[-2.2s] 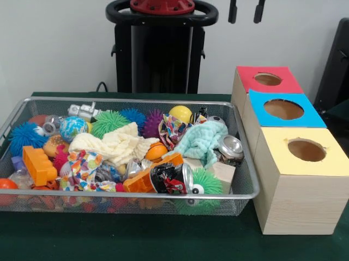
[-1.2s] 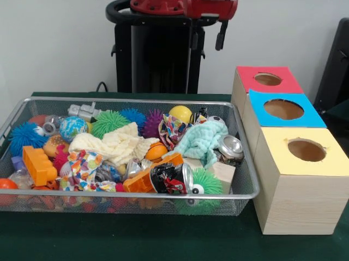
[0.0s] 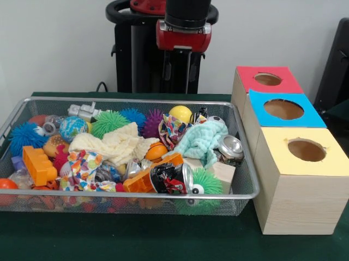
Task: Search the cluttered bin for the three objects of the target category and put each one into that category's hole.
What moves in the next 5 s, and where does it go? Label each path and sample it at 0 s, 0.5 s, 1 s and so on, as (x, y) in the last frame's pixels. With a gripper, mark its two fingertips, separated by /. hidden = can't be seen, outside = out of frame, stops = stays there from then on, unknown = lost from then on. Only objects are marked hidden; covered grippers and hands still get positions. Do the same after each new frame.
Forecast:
gripper: (187, 79)/(168, 78) (179, 86)/(160, 85) (171, 88)/(151, 87) (165, 95)/(145, 94) (145, 103)/(124, 102) (119, 116)/(98, 115) (119, 128)/(97, 127) (118, 134)/(95, 134) (107, 137)/(83, 136) (97, 141)/(72, 140) (96, 145)/(72, 144)

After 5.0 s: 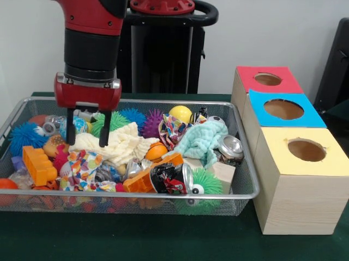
crumpled polka-dot paper: (86, 178) (86, 178) (86, 178) (86, 178) (86, 179) (85, 179) (85, 178) (87, 178) (91, 179) (97, 179) (101, 178)
gripper: (97, 146)/(73, 145) (98, 148)/(73, 148) (93, 153)/(69, 153) (88, 159)/(64, 158) (85, 167)/(61, 166) (83, 172)/(59, 172) (89, 177)/(65, 178) (97, 182)/(74, 183) (103, 183)/(81, 185) (103, 182)/(99, 183) (100, 180)/(100, 180)

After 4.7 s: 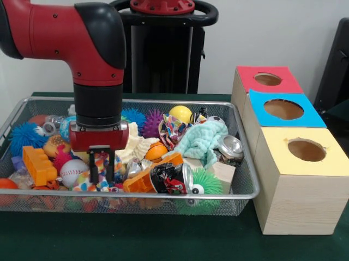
crumpled polka-dot paper: (99, 179) (102, 178) (105, 175) (103, 161) (107, 129) (124, 108) (151, 98) (199, 100) (264, 107) (291, 112) (286, 116)
gripper: (107, 182)/(94, 183) (100, 180)/(100, 180) (105, 177)/(105, 177) (99, 155)/(99, 155) (98, 130)/(98, 130) (115, 111)/(115, 111) (140, 95)/(140, 95) (182, 98)/(182, 98) (262, 105)/(262, 105) (296, 108)/(296, 108) (278, 119)/(278, 119)

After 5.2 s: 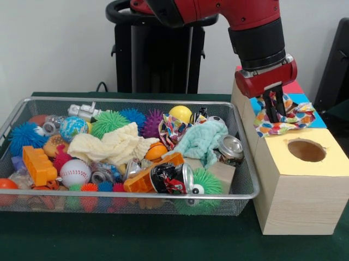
crumpled polka-dot paper: (282, 116) (282, 120) (282, 120) (282, 120) (282, 120) (283, 120) (284, 120) (284, 121) (284, 121) (284, 137) (280, 150)
gripper: (276, 121)/(276, 121) (277, 125)/(277, 125) (277, 126)/(277, 126) (277, 126)/(277, 126) (277, 126)/(277, 126) (277, 126)/(277, 126) (277, 127)/(277, 127) (277, 127)/(277, 127) (277, 127)/(277, 127) (278, 134)/(278, 134) (273, 148)/(273, 148)

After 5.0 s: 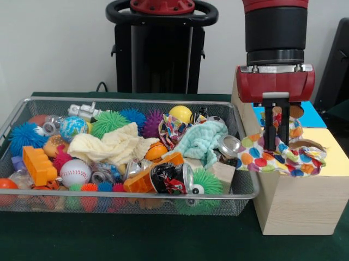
crumpled polka-dot paper: (280, 150) (269, 156) (263, 156) (268, 142) (294, 123) (279, 134) (265, 149) (262, 153) (262, 153) (263, 152) (268, 145)
gripper: (273, 148)/(273, 148) (264, 154)/(264, 154) (257, 152)/(257, 152) (266, 142)/(266, 142) (290, 122)/(290, 122) (285, 124)/(285, 124) (260, 146)/(260, 146) (260, 152)/(260, 152) (263, 151)/(263, 151) (263, 151)/(263, 151) (268, 146)/(268, 146)

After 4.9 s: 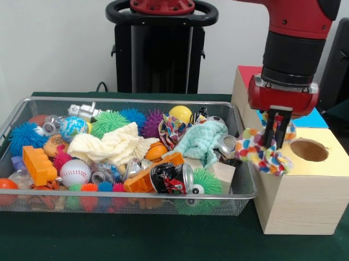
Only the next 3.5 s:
crumpled polka-dot paper: (265, 147) (280, 135) (288, 130) (291, 132) (294, 138) (300, 146) (305, 151) (305, 152)
gripper: (266, 148)/(266, 148) (280, 136)/(280, 136) (292, 132)/(292, 132) (291, 135)/(291, 135) (294, 140)/(294, 140) (302, 159)/(302, 159) (305, 170)/(305, 170) (302, 170)/(302, 170)

